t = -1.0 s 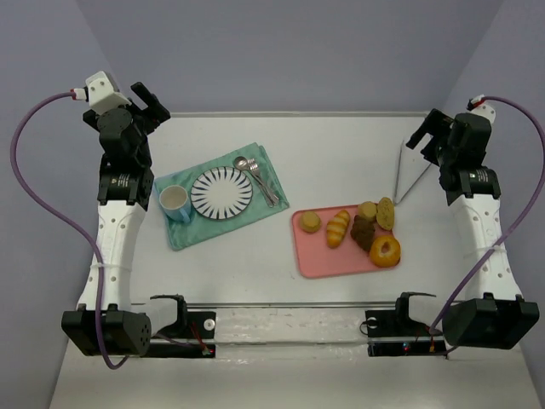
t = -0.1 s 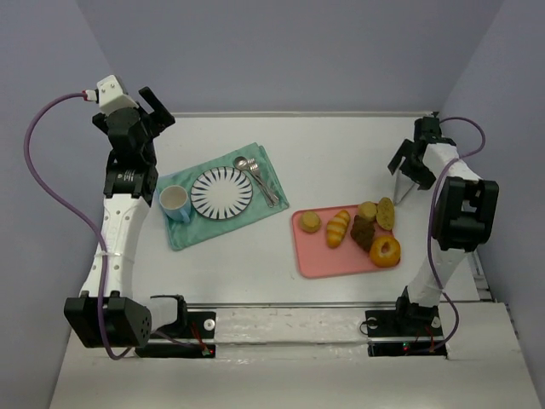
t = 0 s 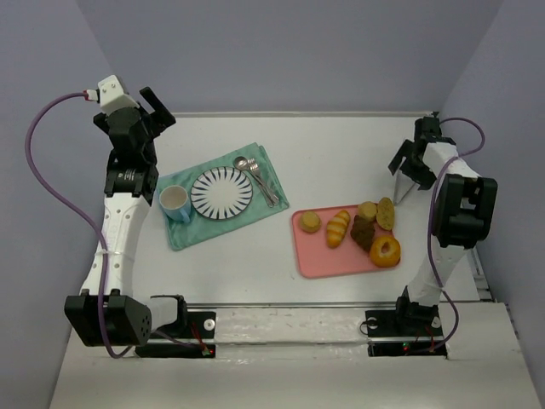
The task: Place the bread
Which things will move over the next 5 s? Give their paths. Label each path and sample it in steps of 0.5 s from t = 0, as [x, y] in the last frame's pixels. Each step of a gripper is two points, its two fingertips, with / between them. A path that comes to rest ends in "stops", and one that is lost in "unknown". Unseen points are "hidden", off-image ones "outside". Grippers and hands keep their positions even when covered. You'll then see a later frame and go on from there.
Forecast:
small round bread bun: [310, 222] [310, 222] [310, 222] [310, 222] [310, 222] [307, 219] [270, 188] [243, 182] [230, 186] stops
metal tongs: [410, 170] [410, 167] [411, 151] [355, 186] [348, 212] [335, 220] [308, 193] [278, 180] [261, 172] [362, 145] [390, 166]
robot's left gripper: [130, 119]/[161, 102] [133, 119]/[163, 103] [134, 123]/[164, 107] [139, 118]/[169, 104] [139, 119]/[170, 104] [137, 120]/[167, 105] [132, 122]/[163, 107] [132, 124]/[163, 108] [132, 124]/[163, 108] [132, 132]/[162, 116] [134, 142]/[163, 126]
robot's right gripper: [397, 173]/[421, 187] [400, 175]/[419, 185] [414, 170]/[418, 171] [354, 196]/[360, 196] [344, 218]/[357, 217] [335, 228]/[348, 226] [319, 202]/[324, 200] [261, 194]/[269, 190] [261, 180]/[272, 174] [360, 149]/[374, 152] [382, 172]/[401, 176]

